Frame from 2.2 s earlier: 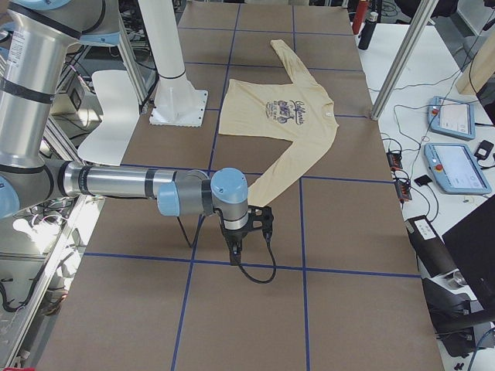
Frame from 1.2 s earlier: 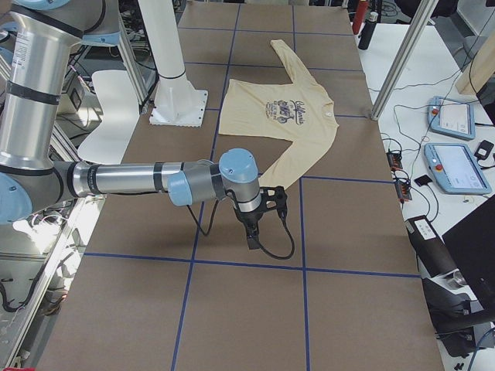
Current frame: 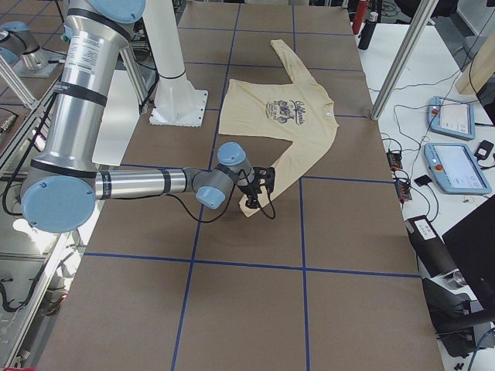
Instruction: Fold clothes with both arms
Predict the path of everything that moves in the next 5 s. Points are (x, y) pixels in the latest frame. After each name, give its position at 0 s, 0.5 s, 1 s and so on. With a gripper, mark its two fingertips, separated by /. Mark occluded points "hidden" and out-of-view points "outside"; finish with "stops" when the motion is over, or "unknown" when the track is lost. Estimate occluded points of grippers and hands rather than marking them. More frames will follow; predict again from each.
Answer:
cream long-sleeve printed shirt: (285, 121) (285, 121) (285, 121) (285, 121) (285, 120) (285, 120) (285, 119) (284, 114) (283, 110) (283, 106) (282, 103)
robot's right gripper: (260, 193)/(258, 207) (256, 206)/(255, 216) (254, 207)/(253, 217) (253, 209)/(251, 217) (250, 214)/(250, 214) (251, 203)/(251, 203) (263, 180)/(263, 180) (294, 128)/(294, 128) (313, 86)/(313, 86) (318, 54)/(318, 54) (316, 38)/(316, 39)

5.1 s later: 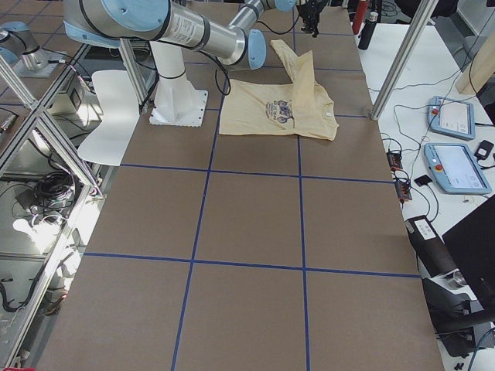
robot's left gripper: outside outside outside outside (285, 2)/(275, 10) (279, 18)/(270, 25) (278, 29)/(270, 37) (279, 35)/(271, 42) (281, 39)/(274, 45) stops
robot's right gripper: (316, 36)/(315, 37) (321, 25)/(314, 36) (321, 33)/(313, 44) (314, 67)/(308, 80) (301, 111)/(300, 126) (286, 156)/(287, 175) (280, 165)/(282, 185) stops

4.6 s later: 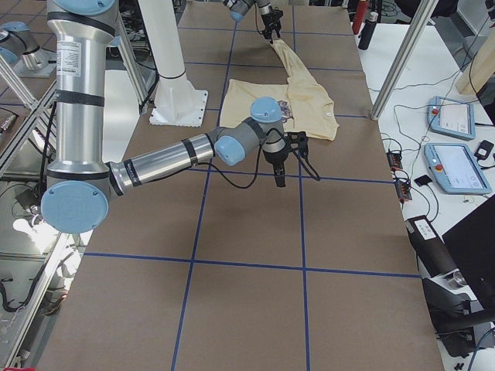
robot's left gripper: (279, 38)/(272, 44) (278, 40)/(271, 45) (275, 42)/(274, 44) (275, 43)/(275, 43) (291, 49)/(291, 49) (304, 56)/(304, 56) (301, 83)/(301, 83) (297, 107)/(296, 110) (296, 103)/(291, 113) (286, 88)/(280, 96) (270, 67)/(263, 74)
robot's right gripper: (281, 165)/(283, 186) (281, 165)/(283, 185) (282, 164)/(283, 185) (282, 164)/(284, 185) (282, 165)/(284, 185) (283, 164)/(285, 184) (284, 164)/(285, 185) (284, 165)/(285, 185) (287, 160)/(288, 180) (283, 140)/(281, 159) (260, 122)/(255, 139)

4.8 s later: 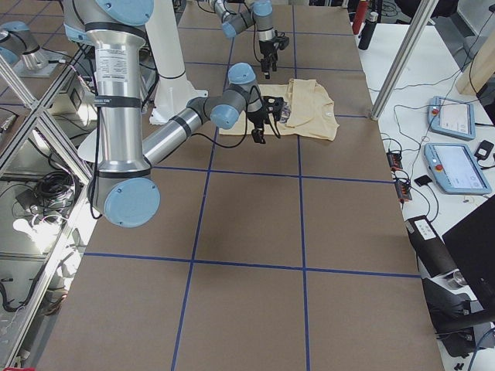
robot's left gripper: (275, 73)/(268, 80) (258, 62)/(252, 68) (241, 71)/(237, 76) (234, 76)/(231, 80) (231, 78)/(230, 82) stops
robot's right gripper: (268, 125)/(264, 143) (242, 117)/(236, 132) (237, 115)/(231, 130) (237, 115)/(231, 130) (237, 115)/(231, 130) (237, 116)/(231, 131) (237, 116)/(231, 131) (237, 117)/(231, 132) (233, 120)/(227, 134) (224, 125)/(219, 135) (219, 132)/(217, 135)

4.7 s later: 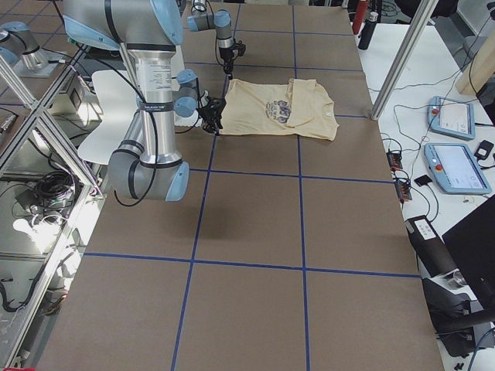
cream long-sleeve printed shirt: (280, 110) (280, 110) (280, 110) (280, 110) (280, 110) (280, 109) (280, 109) (274, 107) (263, 106) (261, 105) (269, 104)
robot's left gripper: (231, 80)/(231, 80) (231, 79)/(231, 79) (231, 79)/(231, 79) (231, 79)/(231, 79) (231, 79)/(231, 79) (231, 78)/(231, 78) (231, 76)/(231, 77) (220, 55)/(220, 55) (209, 44)/(209, 44) (235, 58)/(235, 58) (266, 52)/(266, 52)
robot's right gripper: (222, 129)/(218, 135) (218, 132)/(217, 136) (220, 133)/(218, 136) (221, 132)/(219, 135) (222, 131)/(220, 135) (221, 133)/(220, 136) (223, 129)/(223, 129) (220, 115)/(220, 115) (203, 100)/(203, 100) (241, 100)/(241, 100) (276, 97)/(276, 97)

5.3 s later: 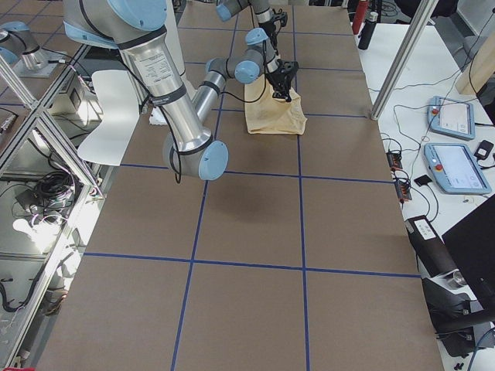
cream long-sleeve printed shirt: (274, 104) (275, 105) (276, 106) (276, 107) (277, 107) (277, 107) (277, 107) (277, 107) (277, 107) (282, 103) (293, 96)
robot's left gripper: (276, 55)/(276, 55) (286, 69)/(286, 69) (289, 75)/(289, 75) (285, 64)/(280, 72) (261, 68)/(257, 75) (252, 78)/(249, 82) (249, 80)/(247, 84) (246, 82)/(245, 85) (246, 83)/(246, 83) (265, 73)/(265, 73) (319, 61)/(319, 62)
robot's right gripper: (289, 101)/(289, 101) (304, 113)/(304, 113) (309, 119)/(308, 121) (314, 115)/(308, 126) (312, 115)/(306, 129) stops

